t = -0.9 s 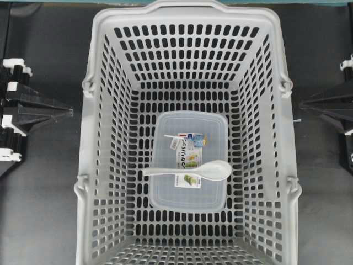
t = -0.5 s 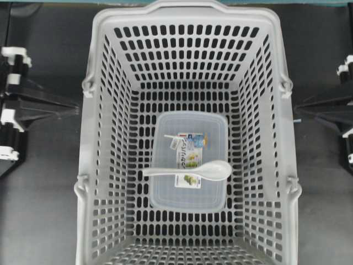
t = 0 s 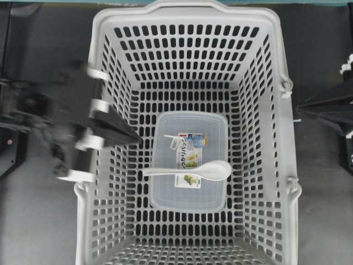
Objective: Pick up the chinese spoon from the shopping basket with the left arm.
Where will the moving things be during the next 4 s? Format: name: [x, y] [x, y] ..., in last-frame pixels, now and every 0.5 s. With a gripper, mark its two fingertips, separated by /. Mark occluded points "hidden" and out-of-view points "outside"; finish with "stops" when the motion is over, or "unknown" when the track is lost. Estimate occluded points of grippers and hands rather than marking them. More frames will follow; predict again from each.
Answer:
white chinese spoon: [190, 171] [190, 171] [190, 171] [190, 171] [190, 171] [194, 164] [195, 159] [196, 154] [197, 151]
left gripper: [141, 138]/[140, 142] [165, 147]/[163, 159] [170, 151]/[169, 170] [174, 155]/[175, 181] [175, 168]/[175, 174] [175, 161]/[176, 167] [175, 156]/[175, 163] [175, 152]/[175, 158] [174, 147]/[174, 155]
right gripper: [297, 106]/[297, 110] [299, 91]/[304, 125] [301, 90]/[306, 125] [303, 89]/[308, 124] [305, 88]/[310, 123] [309, 87]/[314, 123] stops

